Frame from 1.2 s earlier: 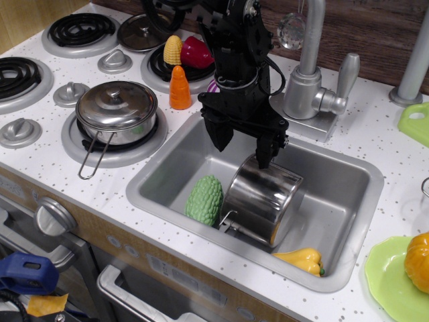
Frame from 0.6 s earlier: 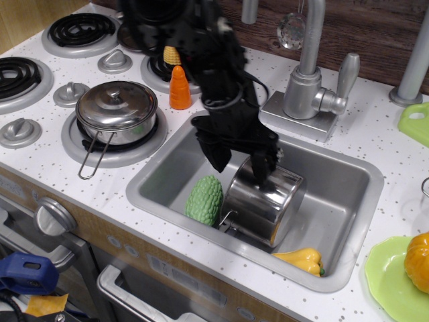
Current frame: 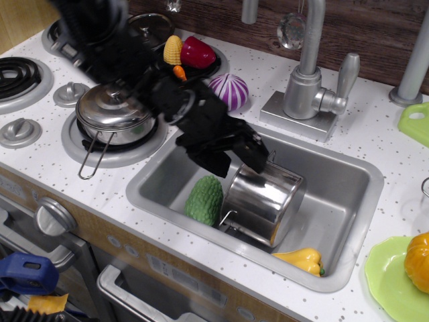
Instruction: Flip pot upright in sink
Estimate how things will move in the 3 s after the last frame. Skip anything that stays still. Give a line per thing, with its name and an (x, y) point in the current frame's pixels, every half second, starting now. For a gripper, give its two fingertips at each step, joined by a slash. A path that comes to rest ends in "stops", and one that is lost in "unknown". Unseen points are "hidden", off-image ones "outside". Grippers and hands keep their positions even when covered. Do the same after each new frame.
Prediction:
steel pot: (262, 204) (262, 204) (262, 205) (269, 202) (250, 197) (246, 199) (241, 201)
green bitter gourd: (204, 202) (204, 202) (204, 202) (204, 202) (186, 197) stops
black gripper: (224, 176)/(259, 172) (233, 184)/(262, 172) (246, 189)/(272, 175) (263, 190)/(278, 184) (261, 188)/(270, 186) (257, 190)/(272, 193) (253, 193)/(274, 199)

